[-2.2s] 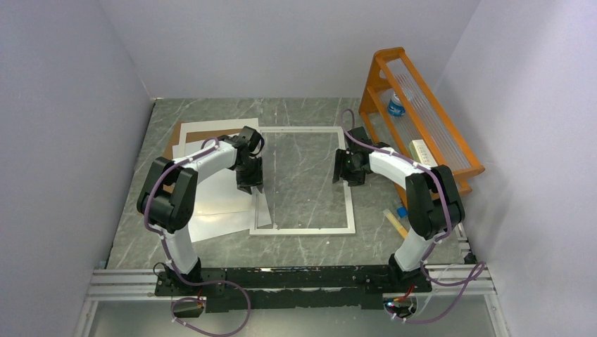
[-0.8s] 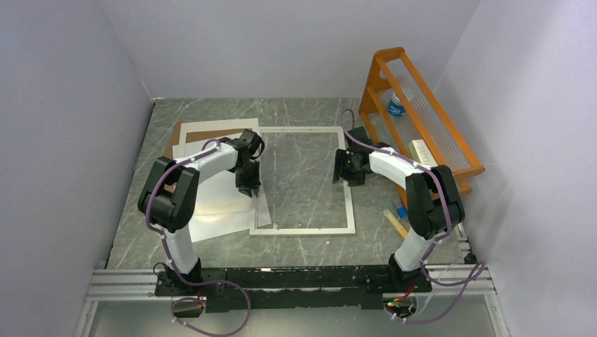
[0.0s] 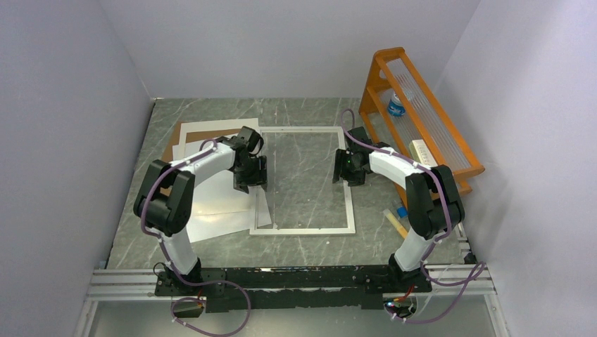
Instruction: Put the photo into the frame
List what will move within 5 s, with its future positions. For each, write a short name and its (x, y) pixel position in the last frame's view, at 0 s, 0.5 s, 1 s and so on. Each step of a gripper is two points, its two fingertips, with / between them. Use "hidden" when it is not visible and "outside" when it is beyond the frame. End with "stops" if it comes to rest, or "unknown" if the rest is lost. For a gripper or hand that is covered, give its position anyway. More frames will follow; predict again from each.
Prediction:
cream mat border: (216, 166) (216, 166) (216, 166) (218, 165) (221, 164) (225, 161) (231, 156) (233, 153) (223, 146) (193, 134) (179, 119)
white photo sheet: (218, 184) (218, 184) (218, 184) (220, 183) (221, 182) (225, 180) (232, 176) (233, 173) (226, 169) (214, 164) (214, 164)
robot's left gripper: (249, 191)/(266, 189) (213, 159)/(230, 152) (170, 157)/(183, 145) (168, 195)/(187, 180) (172, 205)/(189, 190) (183, 194)/(193, 182) (191, 184)/(194, 173) (200, 179)/(201, 175) (188, 158)/(188, 158) (168, 146)/(168, 146) (169, 118)/(169, 118)
robot's right gripper: (333, 182)/(347, 184) (337, 176)/(352, 180) (331, 158)/(345, 162) (318, 152)/(332, 156) (317, 156)/(331, 160) (318, 159)/(332, 163) (318, 160)/(332, 164) (319, 160)/(333, 164) (321, 159)/(335, 162) (321, 157)/(335, 160) (306, 156)/(320, 159)

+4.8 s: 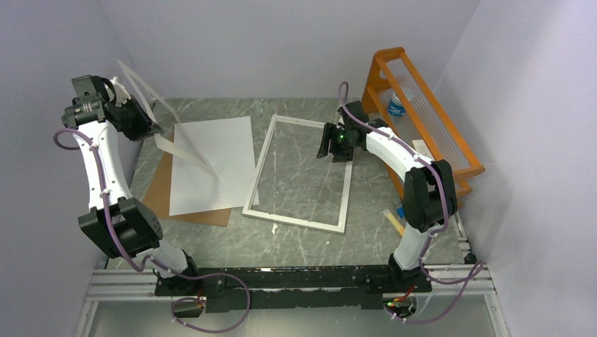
cream mat border: (171, 128) (201, 103) (262, 108) (288, 157) (305, 168) stops
robot's left gripper: (162, 129)/(162, 129) (178, 101)/(178, 101) (231, 106)/(231, 106) (254, 172)/(254, 172) (266, 181)/(266, 181) (267, 181)/(268, 179) (270, 184)/(270, 184) (266, 184)/(266, 184) (267, 187)/(267, 187) (262, 193)/(273, 187) (248, 181)/(268, 175)
robot's right gripper: (317, 157)/(332, 160) (295, 157)/(314, 163) (327, 116)/(343, 132) (347, 128)/(365, 143) (347, 132)/(365, 146) (347, 135)/(364, 150) (347, 140)/(364, 154) (347, 142)/(364, 156) (345, 142)/(362, 156) (346, 143)/(363, 157) (351, 149)/(370, 163)

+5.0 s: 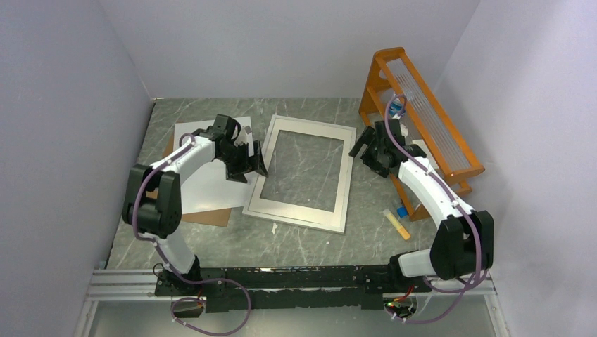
white picture frame: (304, 170) (304, 170) (304, 172) (295, 178) (289, 183) stops
cream mat border: (304, 170) (304, 170) (304, 172) (295, 177) (289, 182) stops
robot's left gripper: (248, 181)/(267, 175) (253, 180)/(269, 174) (255, 185)/(266, 181) (242, 203)/(255, 198) (233, 188)/(253, 180) (257, 139)/(263, 136) (265, 138)/(269, 135) (265, 142)/(268, 140) (265, 142)/(269, 140) (262, 127)/(271, 124) (263, 131)/(271, 129)
robot's right gripper: (352, 154)/(372, 168) (343, 179)/(364, 190) (331, 179)/(351, 188) (320, 184)/(339, 191) (322, 166)/(340, 171) (303, 140)/(309, 143) (295, 136)/(300, 138) (295, 137)/(300, 140) (294, 135)/(300, 137) (293, 128)/(300, 131) (291, 127)/(298, 130)

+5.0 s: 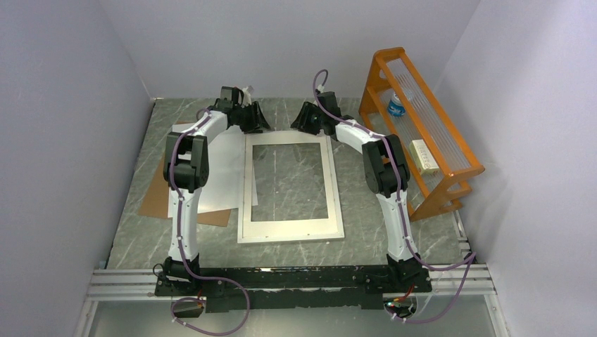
white photo sheet: (212, 165) (213, 168) (213, 171) (213, 175) (212, 175) (212, 175) (211, 176) (210, 181) stops
robot's left gripper: (263, 131)/(271, 129) (264, 133)/(271, 131) (263, 136)/(271, 133) (251, 132)/(265, 127) (235, 165)/(249, 160) (236, 184)/(245, 179) (238, 187)/(248, 181) (239, 187)/(250, 181) (239, 187)/(250, 181) (238, 187)/(250, 180) (231, 167)/(247, 159)
robot's right gripper: (291, 127)/(298, 129) (291, 130)/(298, 133) (291, 134)/(298, 136) (291, 149)/(302, 150) (278, 202)/(286, 199) (268, 225)/(275, 221) (266, 233)/(273, 228) (269, 236)/(275, 233) (269, 236)/(275, 234) (269, 233)/(276, 231) (274, 208)/(286, 205)

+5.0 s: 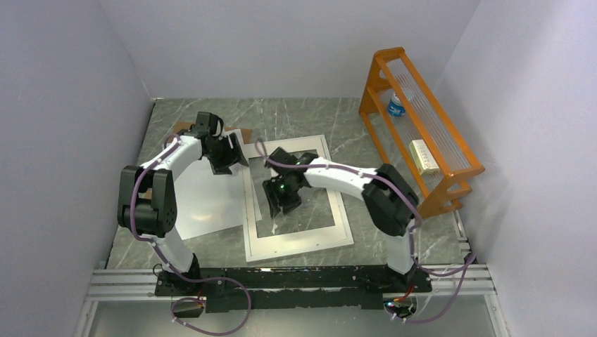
white picture frame: (292, 195) (292, 195) (292, 195) (292, 194) (294, 191) (290, 186) (284, 181) (279, 184) stops
cream mat border: (292, 193) (292, 193) (292, 193) (292, 193) (293, 189) (289, 184) (283, 180) (278, 184) stops
white photo sheet: (210, 182) (210, 182) (210, 182) (210, 183) (211, 190) (207, 197) stops
robot's left gripper: (232, 172)/(247, 164) (244, 132)/(258, 127) (253, 137)/(267, 133) (256, 140)/(268, 136) (253, 145)/(263, 141) (238, 150)/(249, 146) (230, 154)/(241, 150) (232, 173)/(240, 170) (224, 171)/(237, 167) (207, 172)/(219, 167) (205, 175)/(213, 171)
robot's right gripper: (273, 216)/(284, 213) (311, 185)/(331, 189) (329, 235)/(353, 244) (326, 242)/(349, 251) (336, 224)/(357, 235) (338, 195)/(356, 207) (335, 175)/(352, 185) (330, 154)/(346, 162) (330, 160)/(347, 168) (335, 170)/(353, 178) (333, 183)/(348, 190)

